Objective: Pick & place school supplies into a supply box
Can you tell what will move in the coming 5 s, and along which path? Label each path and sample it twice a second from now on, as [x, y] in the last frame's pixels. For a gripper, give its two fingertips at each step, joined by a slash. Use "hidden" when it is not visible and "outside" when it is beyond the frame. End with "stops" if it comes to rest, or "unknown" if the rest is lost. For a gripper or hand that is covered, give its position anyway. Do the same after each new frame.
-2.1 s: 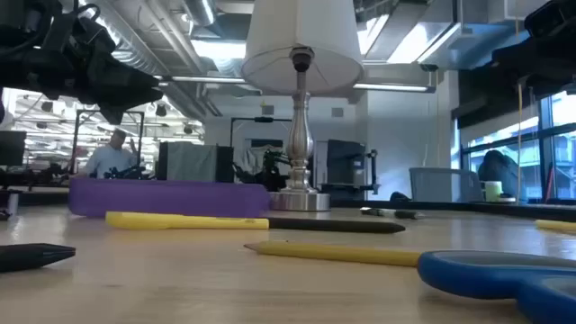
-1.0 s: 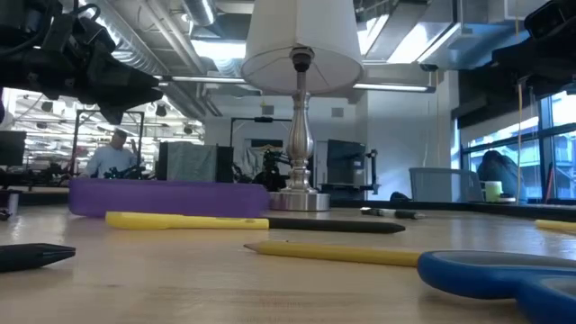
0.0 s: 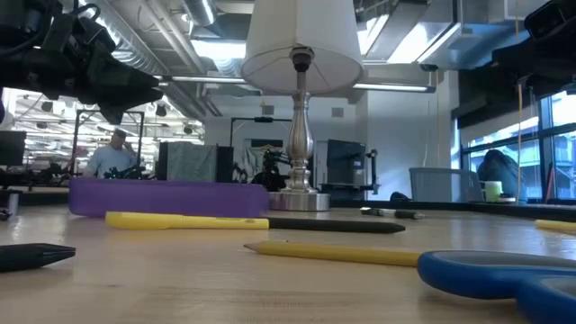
robot's left gripper: [162, 95]/[157, 85] [162, 95]/[157, 85] [162, 95]/[157, 85] [162, 95]/[157, 85] [162, 95]/[157, 85] [161, 95]/[157, 84] [159, 56]/[152, 44] [149, 74]/[136, 67] [123, 123]/[102, 119] [97, 117]/[78, 115] [43, 123]/[20, 120]

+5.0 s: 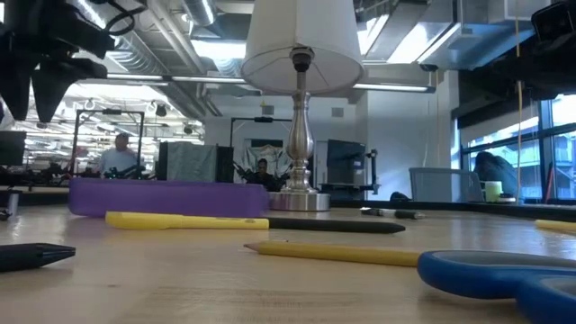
dark pen with grip: [3, 214] [3, 214] [3, 214] [3, 214] [4, 212] [2, 202] [16, 161] [118, 134] [157, 162] [166, 180] hidden
robot's left gripper: [43, 123]/[20, 120] [24, 152]/outside [22, 192]/outside [15, 214]/outside [1, 215]/outside outside [2, 165]/outside [121, 133]/[118, 133] [151, 169]/[150, 169] [152, 184]/[148, 185] [141, 139]/[135, 139]

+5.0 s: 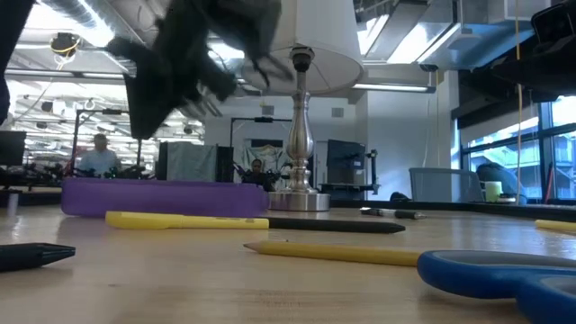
robot's left gripper: [141, 139]/[135, 139] [147, 74]/[150, 71] [116, 81]/[128, 77] [25, 153]/[51, 161] outside outside outside outside outside [45, 181]/[46, 181] [200, 96]/[200, 96]

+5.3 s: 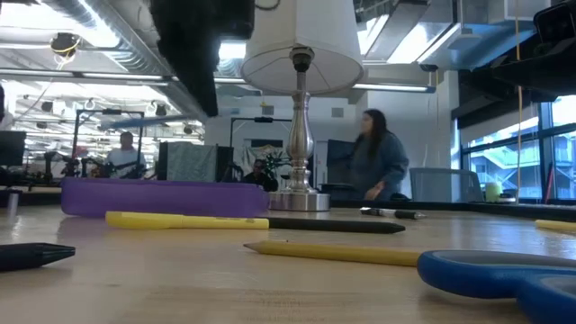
light blue pen: [164, 120] [172, 156] hidden hidden hidden hidden hidden hidden hidden hidden hidden
robot's left gripper: [213, 117]/[213, 117] [213, 156]/[213, 156] [206, 189]/[205, 189] [203, 202]/[201, 202] [217, 185]/[213, 186] [253, 135]/[256, 129] [236, 107]/[237, 91] [228, 95]/[226, 67] [194, 175]/[188, 178] [167, 197]/[165, 207] [135, 230]/[129, 241]

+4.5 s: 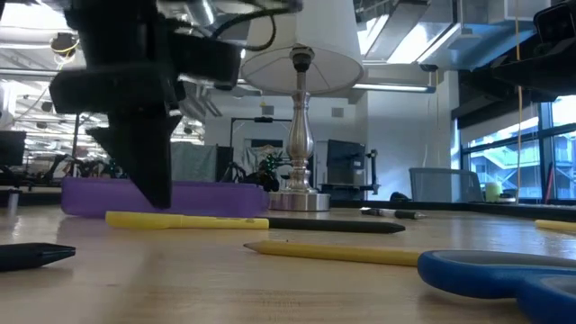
yellow highlighter: [186, 221] [186, 221] [185, 221] [181, 208] [177, 143] [176, 152] [175, 186] [175, 206] stops
robot's left gripper: [167, 197]/[165, 207] [135, 230]/[129, 241] [131, 239]/[126, 246] [131, 217]/[127, 220] [140, 120]/[137, 121] [142, 154]/[140, 156] [148, 183]/[145, 185] [146, 182]/[141, 187] [206, 148]/[202, 151] [313, 150]/[309, 154] [328, 191]/[324, 194]

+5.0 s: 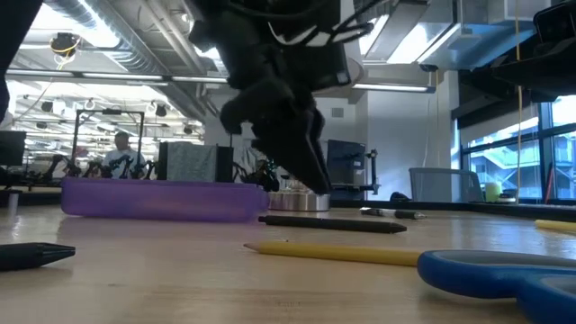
black click pen: [333, 224] [334, 224] [335, 224] [343, 198] [311, 137] [240, 111] [198, 157] [195, 176] [183, 190] [180, 204] hidden
robot's left gripper: [328, 188]/[324, 191] [330, 206]/[325, 210] [327, 233]/[325, 237] [351, 211]/[350, 211] [309, 151]/[309, 150] [240, 95]/[239, 94] [200, 164]/[200, 164] [200, 176]/[200, 176] [187, 199]/[185, 200] [189, 198]/[187, 201] [206, 164]/[202, 166]
robot's right gripper: [490, 75]/[459, 82] [490, 75]/[459, 82] [490, 75]/[459, 82] [490, 75]/[459, 82] [490, 75]/[459, 82] [490, 75]/[459, 82] [490, 75]/[459, 82] [490, 75]/[459, 82] [489, 62]/[458, 81] [489, 63]/[458, 81] [471, 29]/[450, 53]

